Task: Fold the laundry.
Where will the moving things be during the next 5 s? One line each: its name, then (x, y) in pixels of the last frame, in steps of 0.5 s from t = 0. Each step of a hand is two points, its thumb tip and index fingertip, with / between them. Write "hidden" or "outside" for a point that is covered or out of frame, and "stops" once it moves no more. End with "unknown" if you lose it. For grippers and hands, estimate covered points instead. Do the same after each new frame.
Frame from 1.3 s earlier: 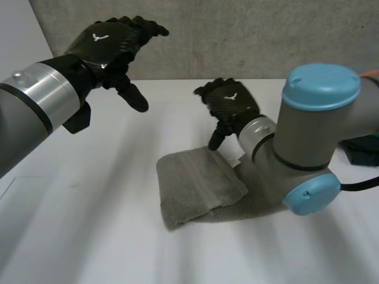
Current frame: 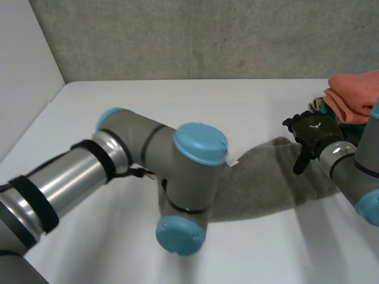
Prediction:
grey towel: (243, 183) (234, 183) (226, 182) (234, 180) (253, 179) (265, 182) (269, 182) (266, 167) (221, 114) (200, 115) (230, 137)
left black-gloved robot hand: (198, 189)/(216, 157) (168, 179)/(185, 140) (138, 170)/(154, 123) (125, 164)/(141, 114) (124, 162)/(141, 110) (139, 174)/(159, 129) (171, 203)/(195, 172) (149, 154)/(160, 127) (103, 87)/(113, 57) (93, 106)/(104, 68) (89, 138)/(105, 93)
right black-gloved robot hand: (298, 170)/(285, 123) (313, 179)/(296, 137) (328, 188)/(308, 152) outside outside (366, 130)/(354, 102) (378, 131)/(371, 110) (378, 118)/(377, 92) (346, 72)/(340, 40) (319, 99)/(312, 70) outside

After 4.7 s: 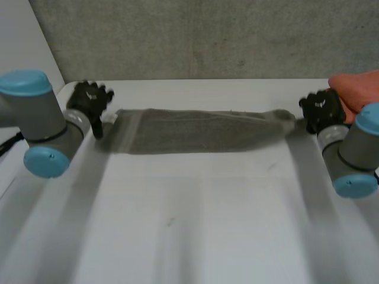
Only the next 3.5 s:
grey towel: (198, 130) (252, 142) (235, 143) (219, 144) (212, 145) (233, 153) (237, 160) (238, 160)
left black-gloved robot hand: (99, 136)/(111, 93) (82, 140)/(101, 93) (105, 135)/(123, 87) (127, 131)/(145, 80) (143, 128)/(161, 76) (143, 132)/(161, 79) (179, 137)/(196, 83) (225, 143)/(242, 89)
right black-gloved robot hand: (310, 130)/(302, 104) outside outside outside (265, 165)/(252, 127) (264, 156)/(252, 127) (238, 159)/(220, 119) (264, 143)/(248, 98)

